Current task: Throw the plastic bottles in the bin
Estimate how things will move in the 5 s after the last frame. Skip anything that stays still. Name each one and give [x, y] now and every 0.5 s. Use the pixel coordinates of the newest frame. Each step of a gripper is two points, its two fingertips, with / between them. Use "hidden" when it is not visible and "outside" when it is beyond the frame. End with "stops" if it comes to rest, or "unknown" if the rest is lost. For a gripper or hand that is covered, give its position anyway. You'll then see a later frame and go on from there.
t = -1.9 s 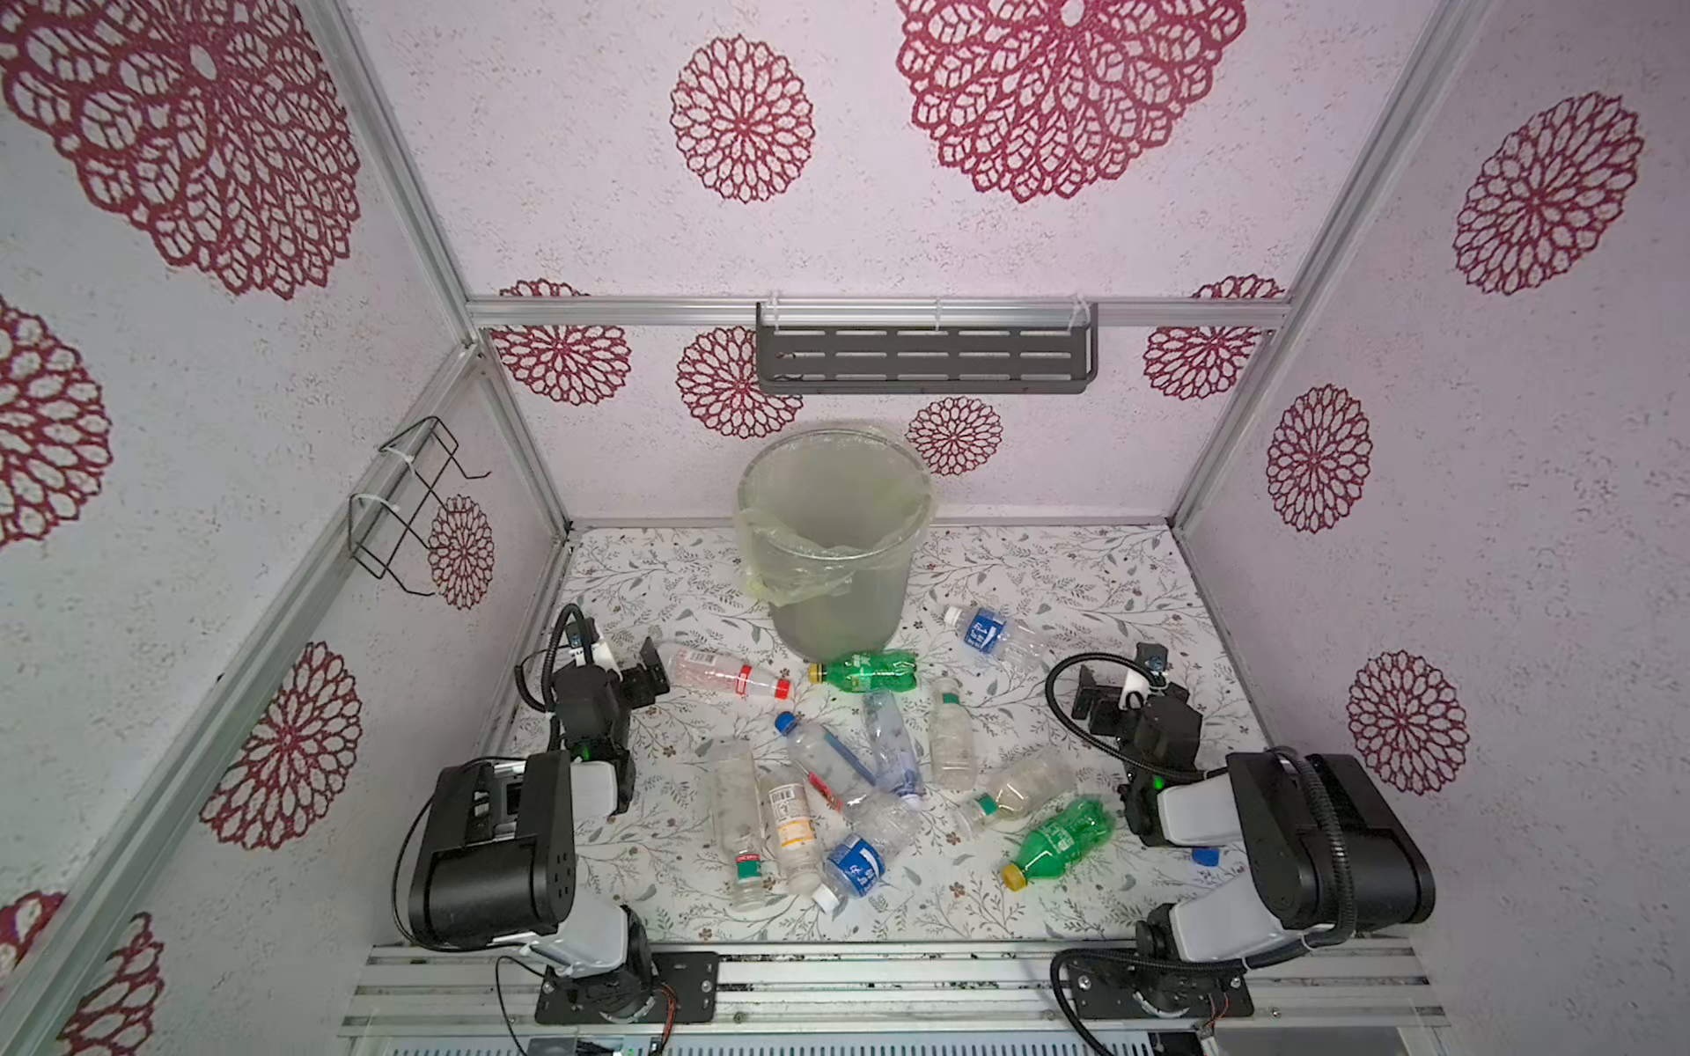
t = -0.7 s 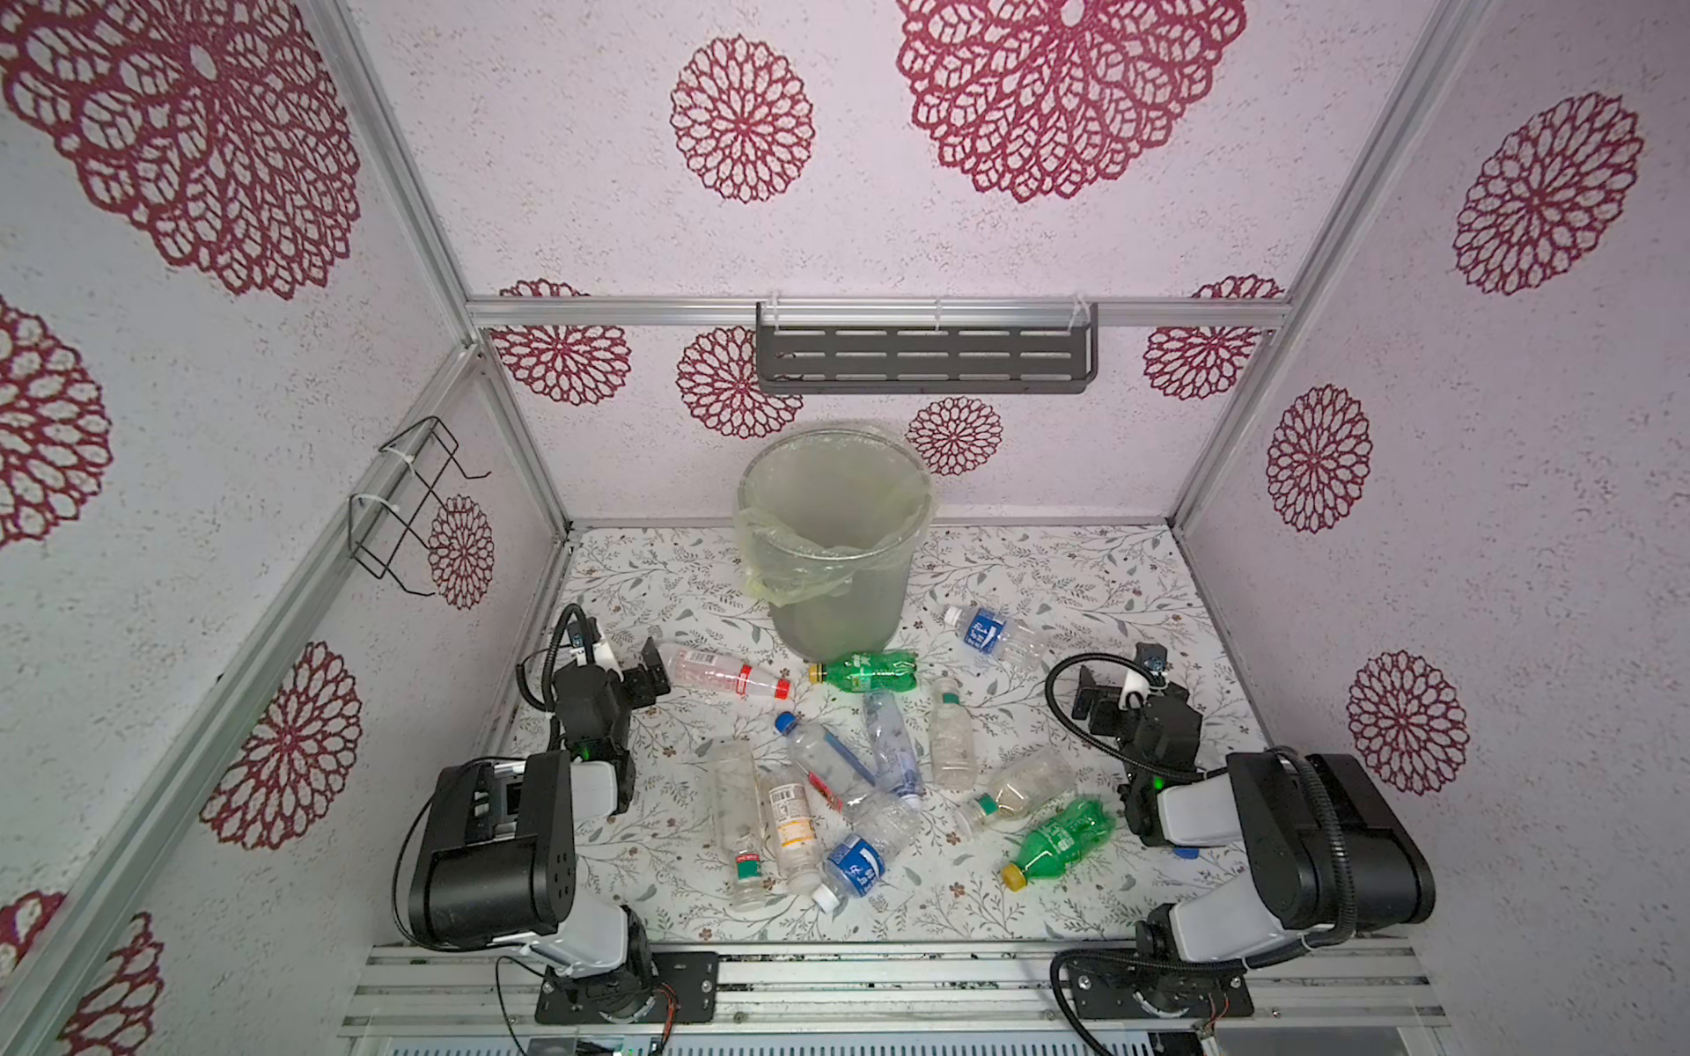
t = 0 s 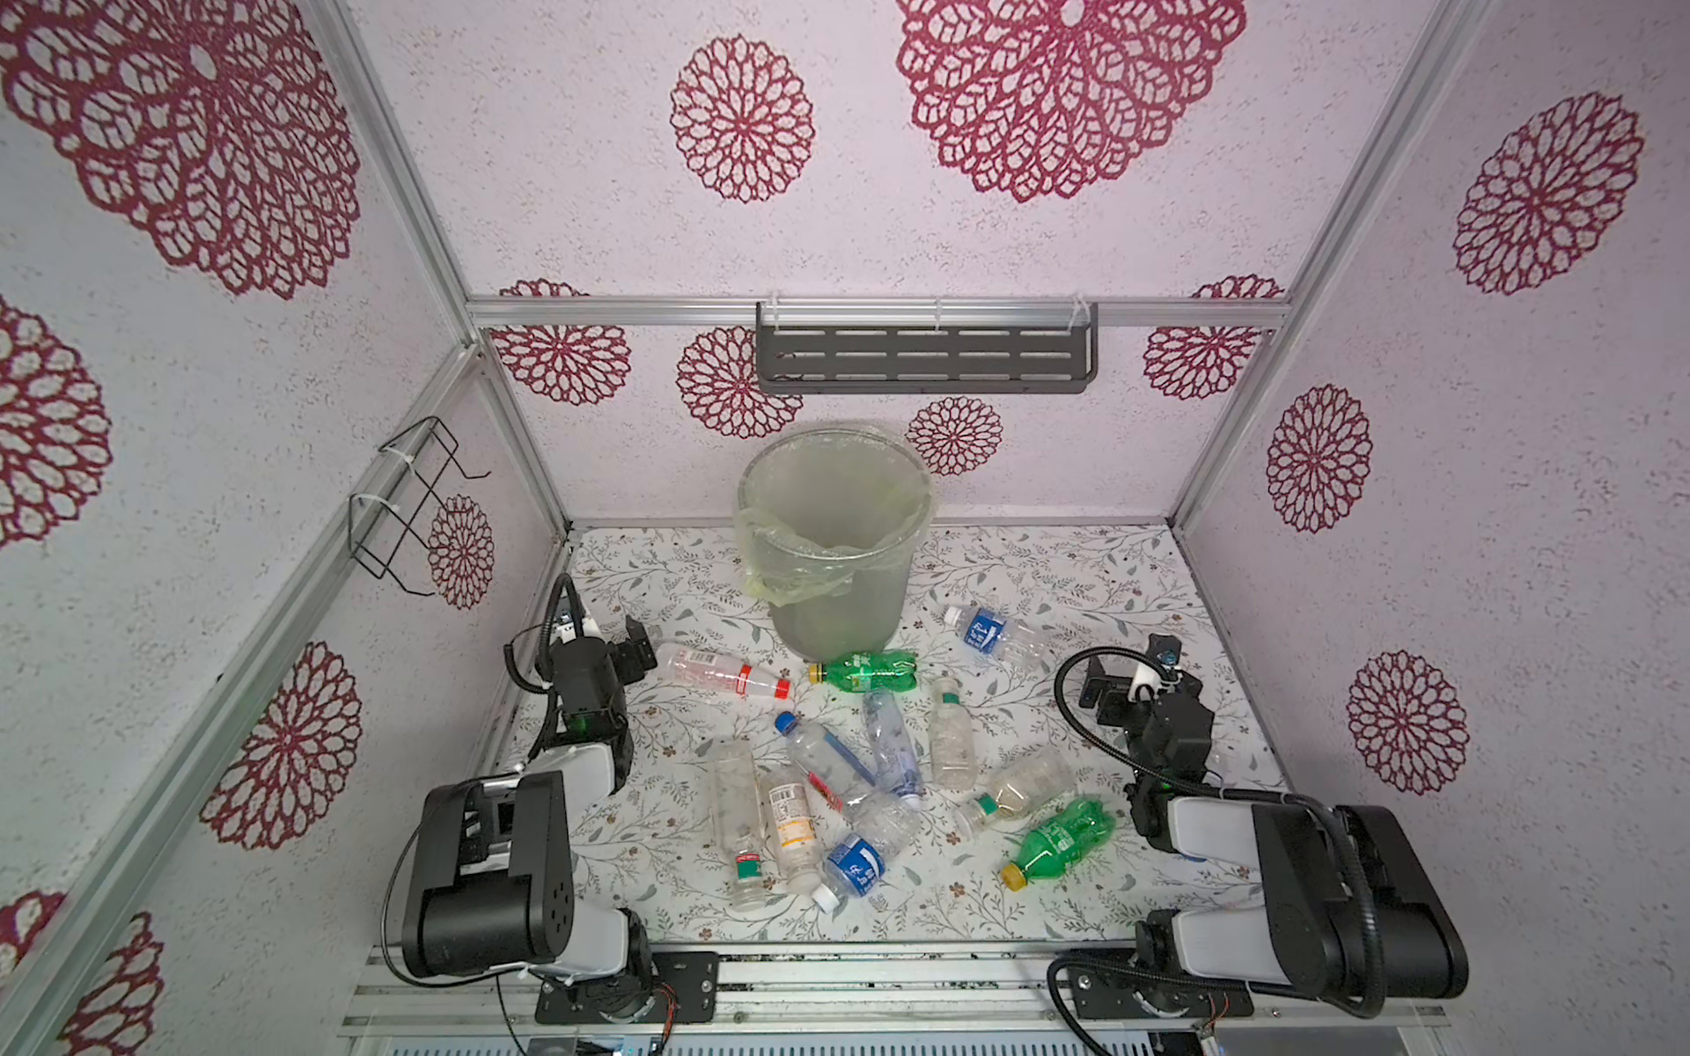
clear bottle with blue label and blue cap: hidden [1188, 803] [1194, 800] [1188, 798] [1181, 796] [1171, 786] [1152, 764] [1134, 740] [1101, 705] [1060, 654] [1030, 602]
robot's left gripper: [564, 643]/[630, 622] [530, 608]/[597, 570] [583, 629]/[642, 588] [606, 611]/[675, 581] [646, 620]/[720, 604] [664, 622]/[739, 609] [660, 623]/[732, 607] [654, 629]/[721, 605] [642, 644]/[698, 607] [658, 648]/[711, 609] [662, 653]/[712, 613]
robot's right gripper: [1091, 657]/[1161, 664] [1117, 619]/[1186, 644] [1121, 692]/[1194, 719] [1165, 731]/[1242, 765] [1156, 760]/[1223, 792] [1160, 762]/[1195, 781] [1136, 744]/[1166, 762] [1127, 713]/[1153, 731] [1098, 674]/[1121, 690] [1060, 626]/[1083, 638] [1020, 565]/[1042, 575]

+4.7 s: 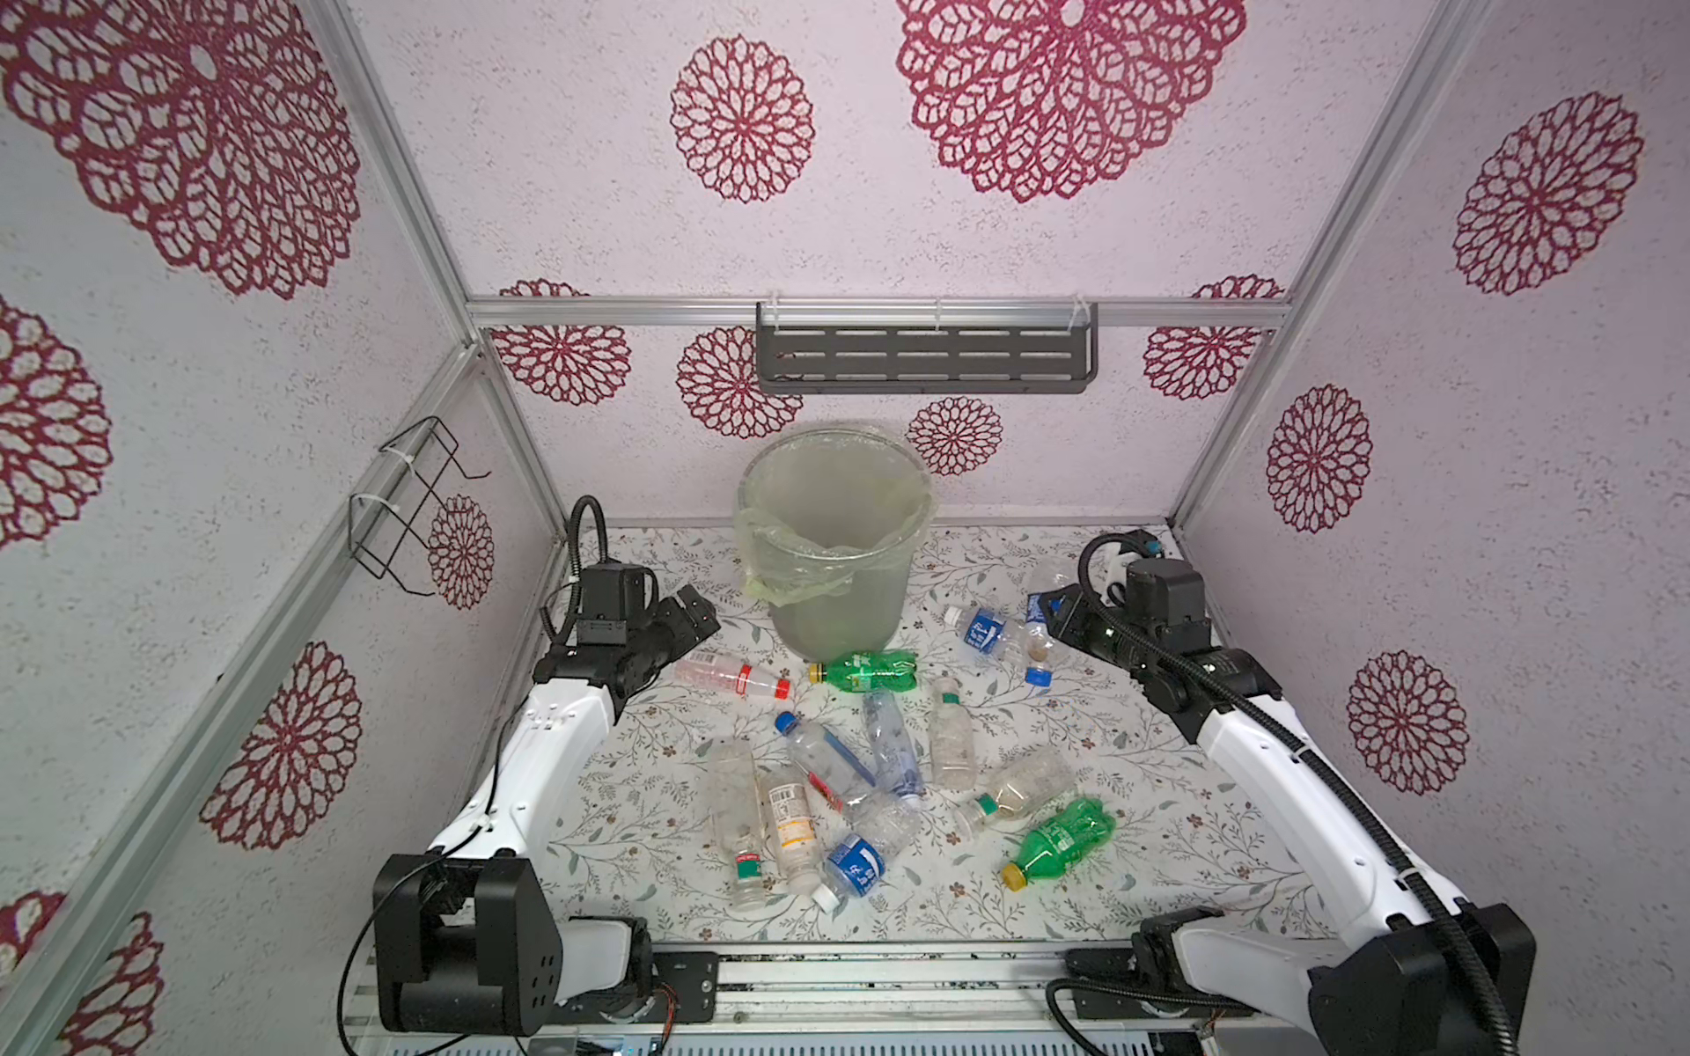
clear bottle with blue label and blue cap: [1043, 628] [1021, 585] [1000, 542] [965, 510] [877, 525] [832, 536] hidden hidden hidden hidden hidden
robot's left gripper: [660, 647]/[711, 607] [663, 652]/[713, 612] [664, 657]/[713, 616] [661, 654]/[708, 611] [659, 659]/[703, 615] [646, 656]/[691, 611] [637, 649]/[685, 605] [668, 677]/[722, 634] [677, 712]/[739, 673] [669, 773]/[733, 735] [690, 781]/[754, 751]
robot's right gripper: [1042, 601]/[1065, 612] [1003, 532]/[1025, 542] [956, 468]/[979, 476] [982, 479]/[1005, 487] [861, 385]/[913, 403] [900, 464]/[965, 481] [960, 588]/[1021, 601] [981, 637]/[1046, 647] [1004, 687]/[1067, 695] [1010, 698]/[1066, 720] [1018, 722]/[1072, 751]

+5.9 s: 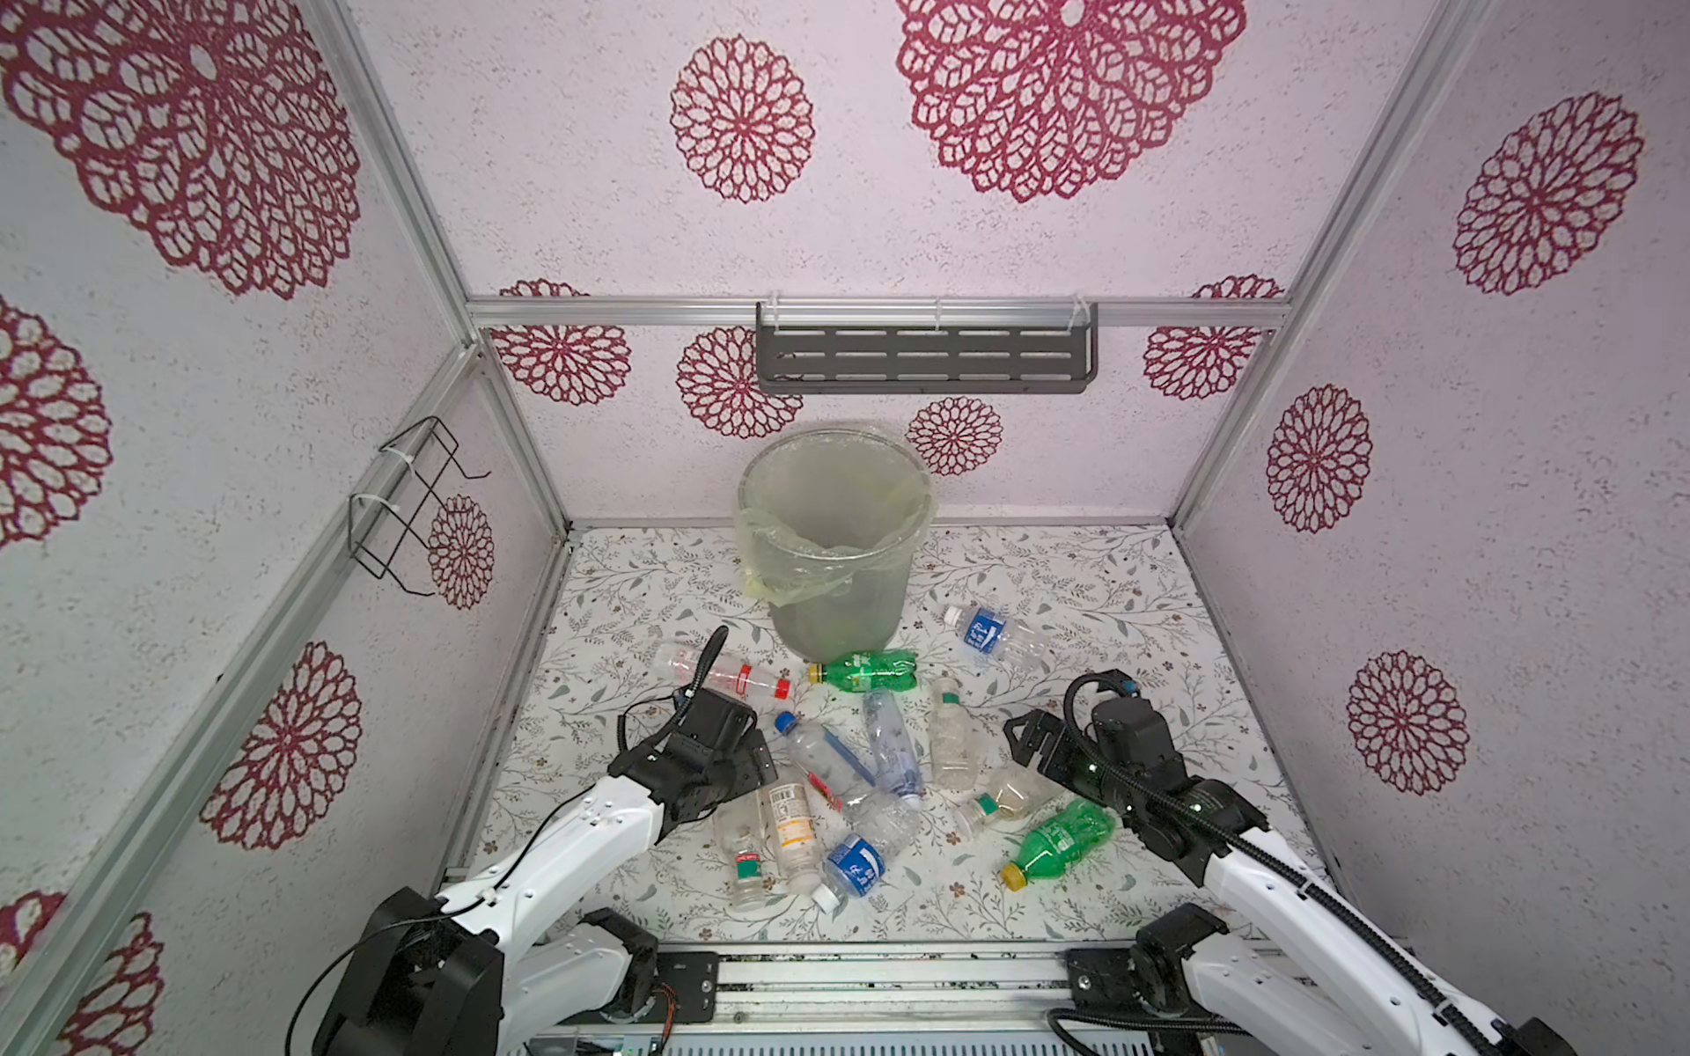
clear bottle with green and red label: [739, 821] [742, 823] [739, 818] [730, 788] [717, 739] [695, 669] [720, 518] [808, 473] hidden hidden hidden
robot's left gripper: [706, 785]/[766, 759] [713, 787]/[758, 768] [712, 781]/[749, 766] [698, 742]/[731, 725] [673, 692]/[705, 673] [639, 623]/[670, 601] [662, 501]/[689, 478] [718, 385]/[763, 338] [687, 442]/[737, 400] [689, 537]/[743, 502] [681, 626]/[738, 594]
robot's right gripper: [1005, 727]/[1059, 757] [1008, 727]/[1061, 757] [1009, 727]/[1061, 757] [1010, 733]/[1062, 764] [1013, 733]/[1065, 765] [1015, 732]/[1068, 765] [1023, 729]/[1077, 762] [1023, 729]/[1077, 763] [1037, 736]/[1096, 772] [1049, 744]/[1108, 784] [1056, 757]/[1115, 800]

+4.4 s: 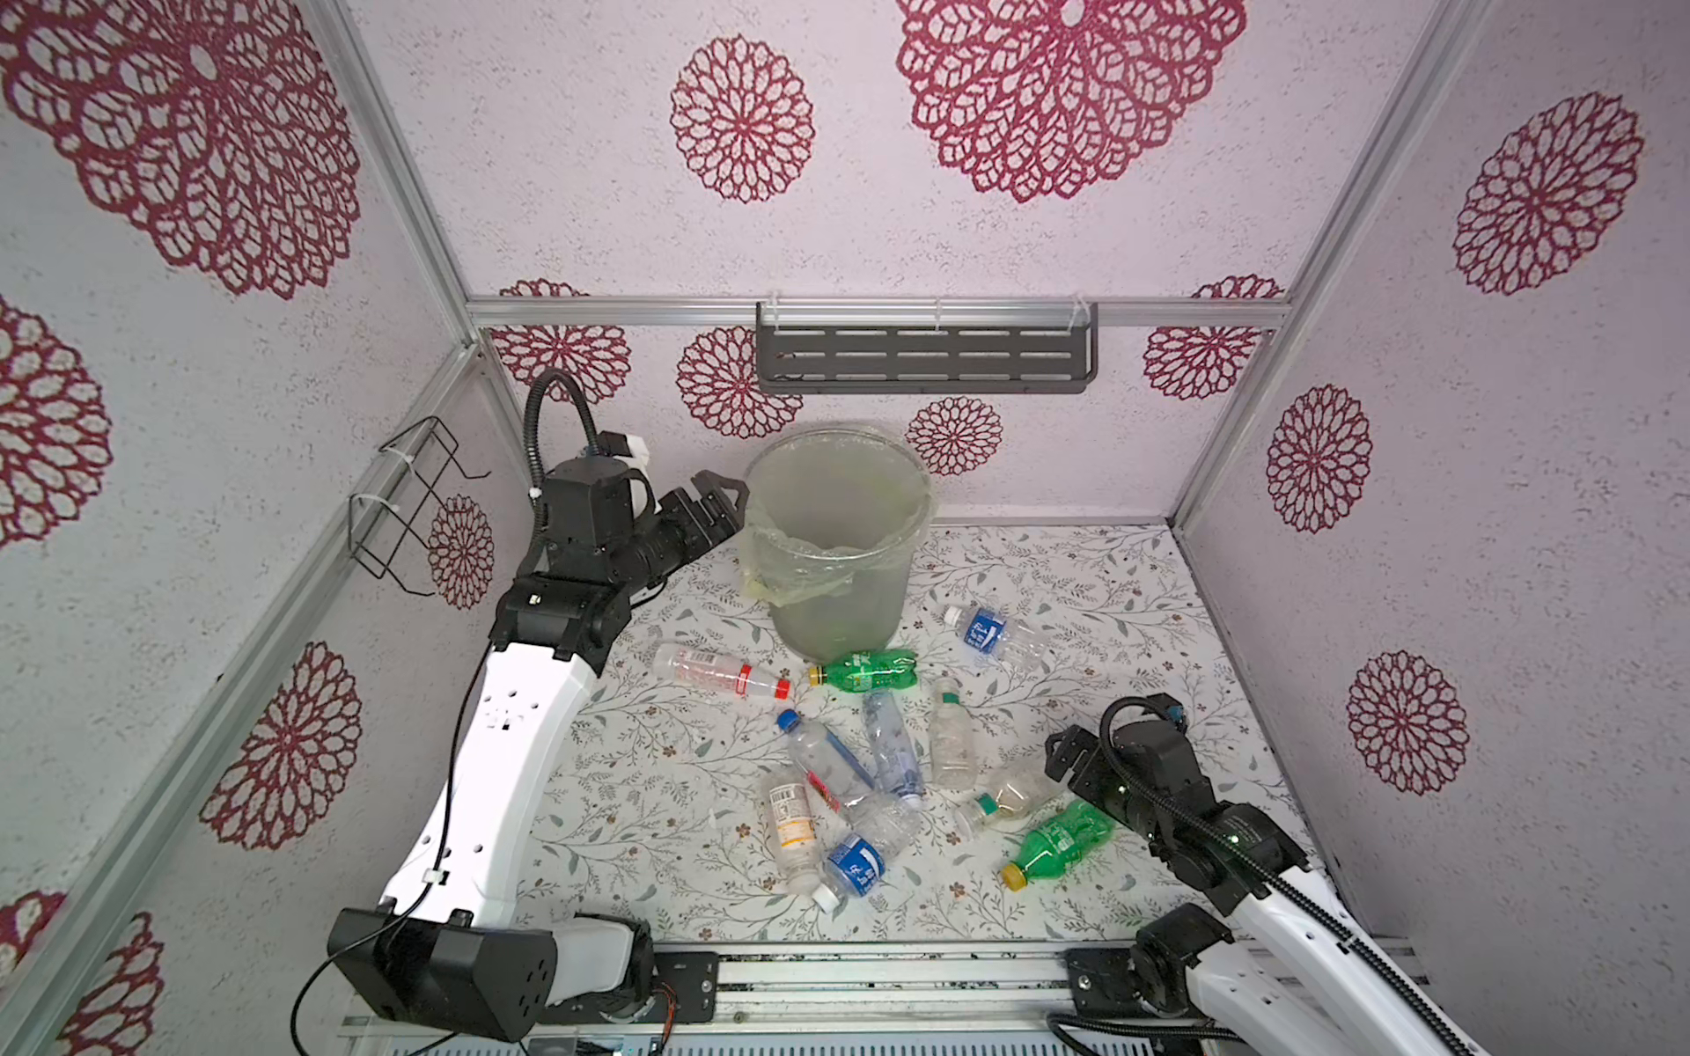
green bottle with yellow cap: [1059, 842] [1059, 842] [1059, 842] [1060, 847] [1063, 852] [1067, 855] [1069, 848] [1073, 833] [1077, 810] [1061, 759] [1034, 702]
robot's left gripper: [693, 524]/[746, 487] [683, 608]/[739, 575] [687, 690]/[741, 654] [698, 732]/[750, 695] [699, 733]/[751, 697] [696, 735]/[749, 699] stops
robot's right gripper: [1047, 743]/[1107, 781] [1054, 755]/[1112, 798] [1059, 782]/[1118, 828] [1054, 809]/[1105, 852] [1052, 823]/[1090, 860] [1054, 823]/[1084, 855] [1058, 822]/[1085, 851] [1066, 801]/[1094, 828] [1068, 780]/[1096, 805] [1050, 726]/[1080, 748] [1021, 667]/[1049, 686]

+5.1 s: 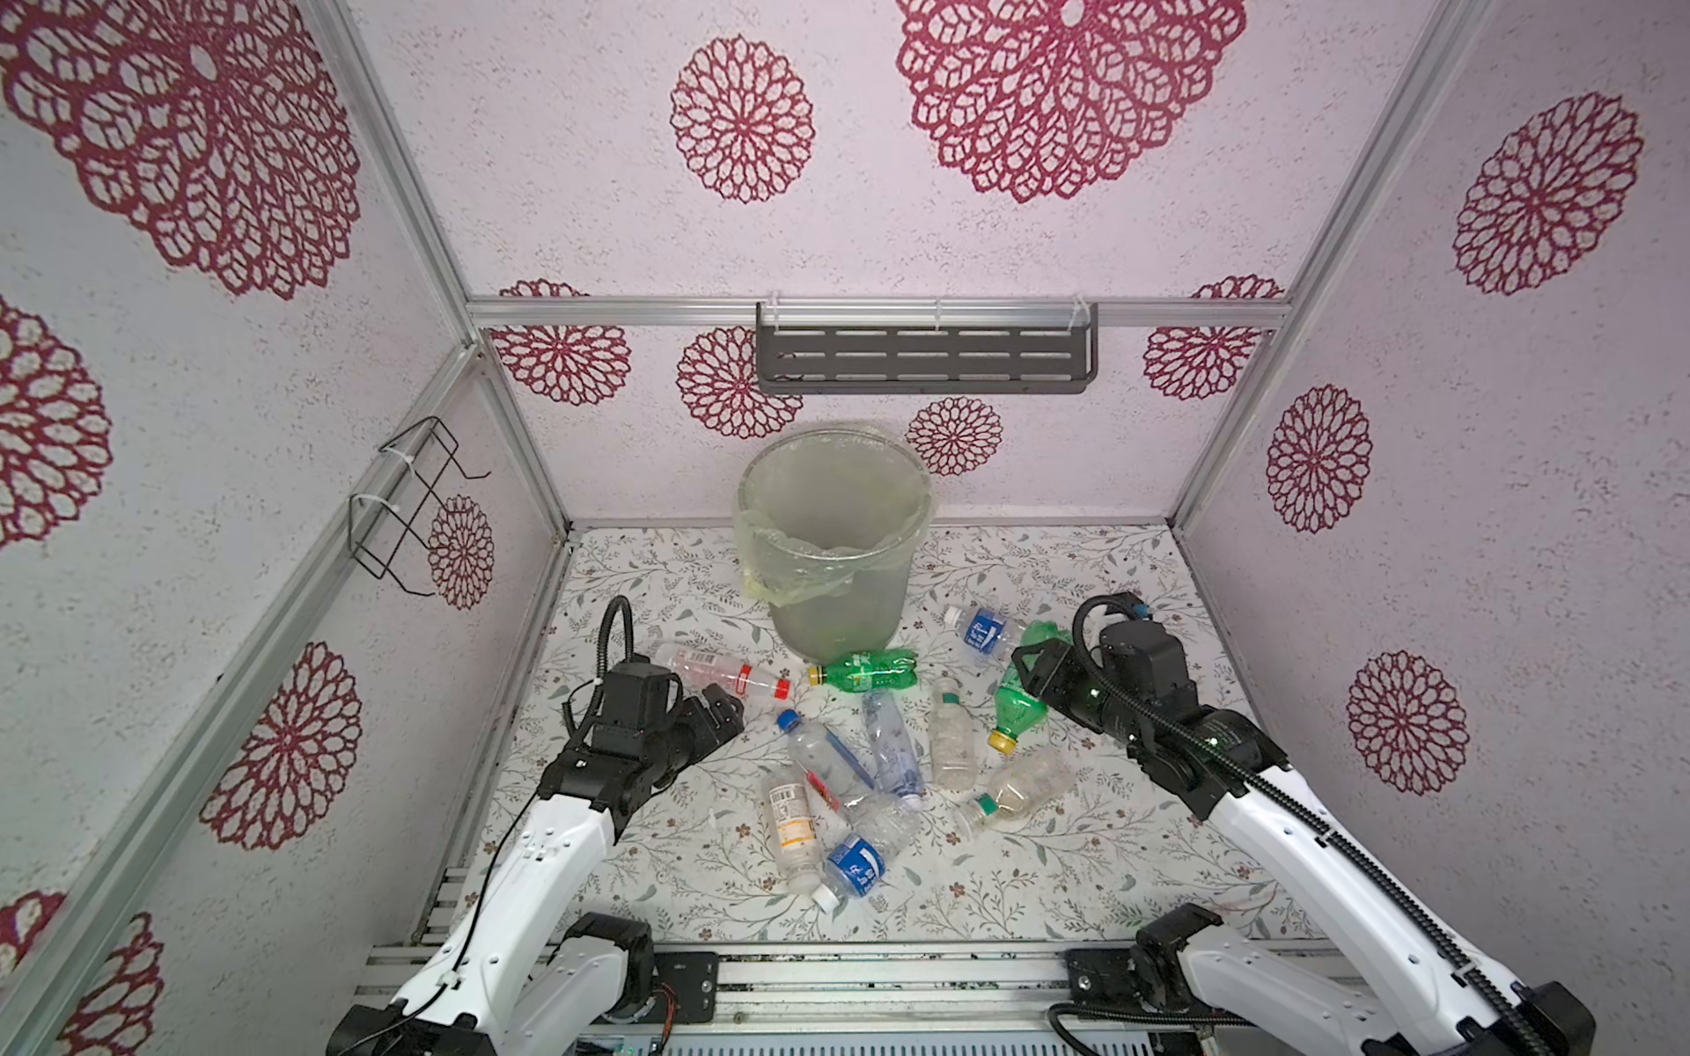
green bottle with yellow cap: [1027, 686] [997, 615] [976, 577] [967, 562] hidden hidden hidden hidden hidden hidden hidden
robot's left gripper: [690, 744]/[742, 706] [690, 745]/[742, 708] [677, 748]/[733, 711] [676, 742]/[733, 707] [685, 733]/[739, 695] [694, 720]/[749, 686] [707, 723]/[760, 690] [734, 746]/[788, 715] [752, 769]/[809, 741] [755, 784]/[813, 757] [761, 803]/[816, 779]
robot's right gripper: [1015, 655]/[1042, 673] [983, 580]/[1011, 595] [962, 556]/[990, 566] [941, 526]/[969, 534] [848, 438]/[904, 459] [885, 488]/[942, 504] [969, 598]/[1026, 623] [1017, 663]/[1071, 693] [1032, 692]/[1086, 726] [1038, 706]/[1091, 741] [1039, 709]/[1091, 745]

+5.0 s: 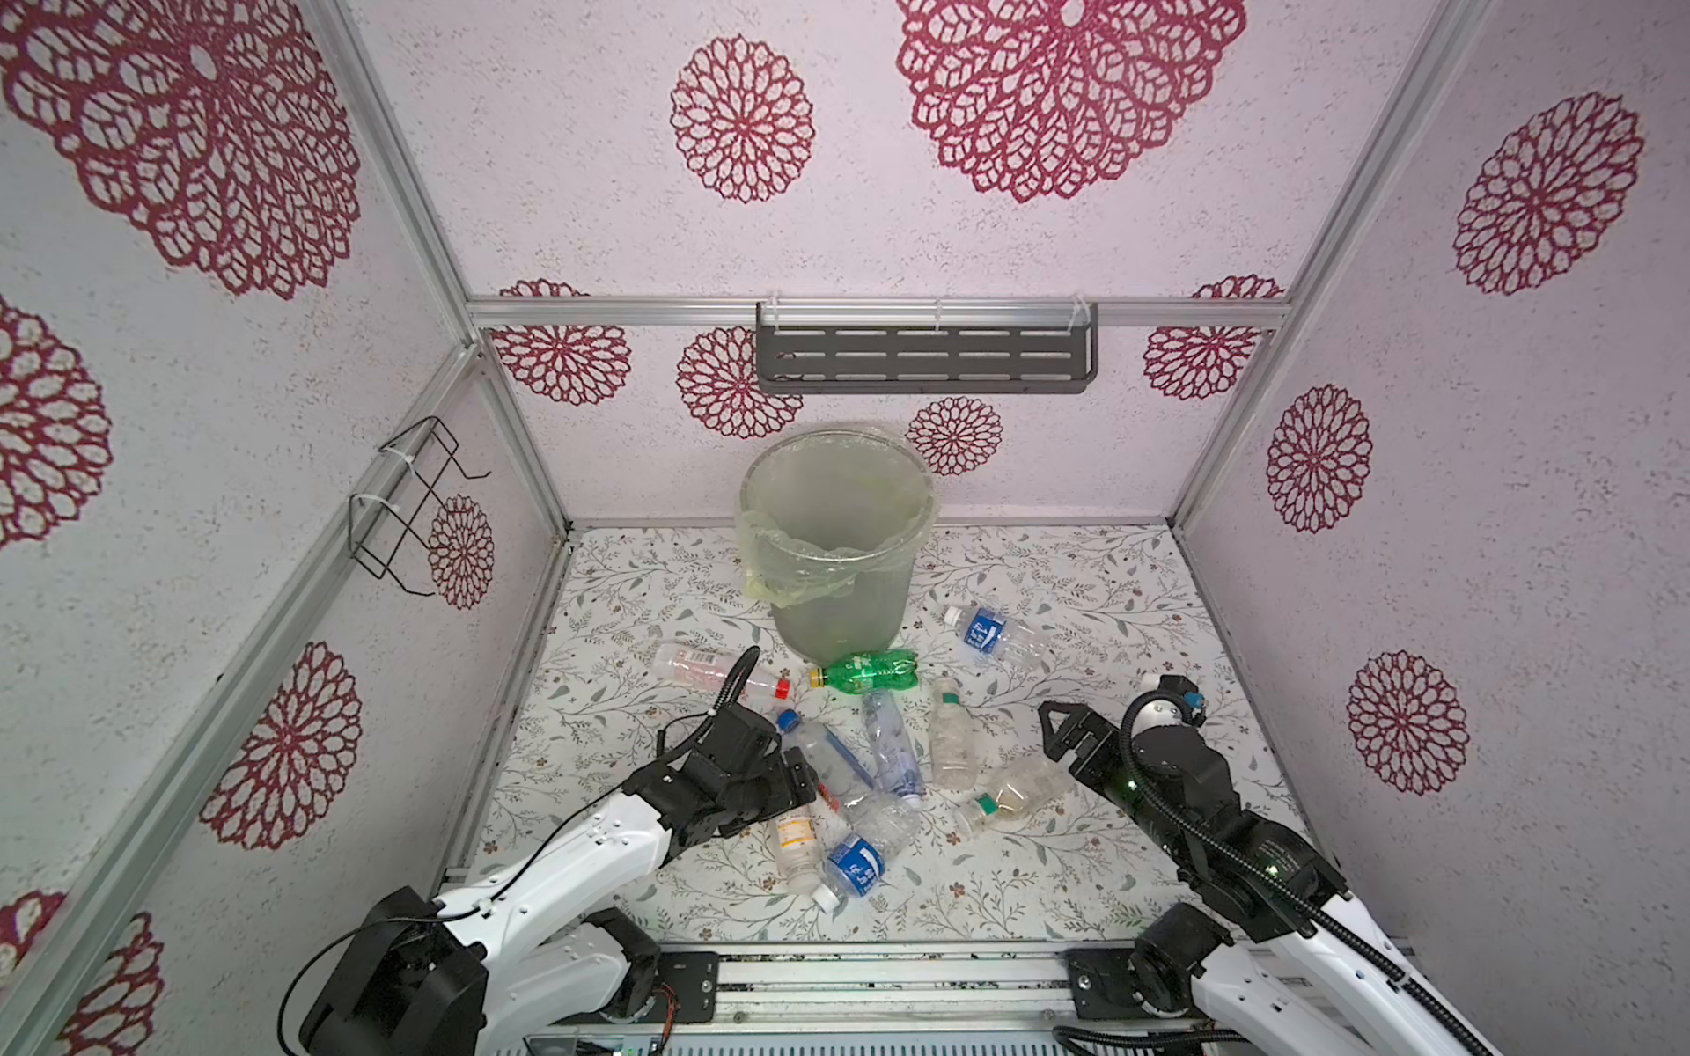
clear bottle with orange label: [790, 824] [790, 824] [795, 826] [786, 822] [771, 795] [756, 754] [750, 706] [736, 673] [729, 655] hidden hidden
robot's left gripper: [761, 803]/[816, 779] [769, 813]/[818, 792] [774, 812]/[812, 797] [767, 794]/[803, 780] [752, 772]/[787, 758] [728, 727]/[763, 710] [724, 674]/[757, 656] [702, 644]/[734, 625] [710, 536]/[743, 515] [724, 436]/[779, 395] [691, 537]/[749, 503]
robot's right gripper: [1039, 709]/[1091, 745] [1046, 717]/[1096, 754] [1055, 720]/[1105, 759] [1057, 731]/[1106, 773] [1059, 740]/[1107, 783] [1057, 743]/[1106, 787] [1044, 740]/[1095, 783] [1046, 736]/[1098, 779] [1051, 735]/[1102, 778] stops

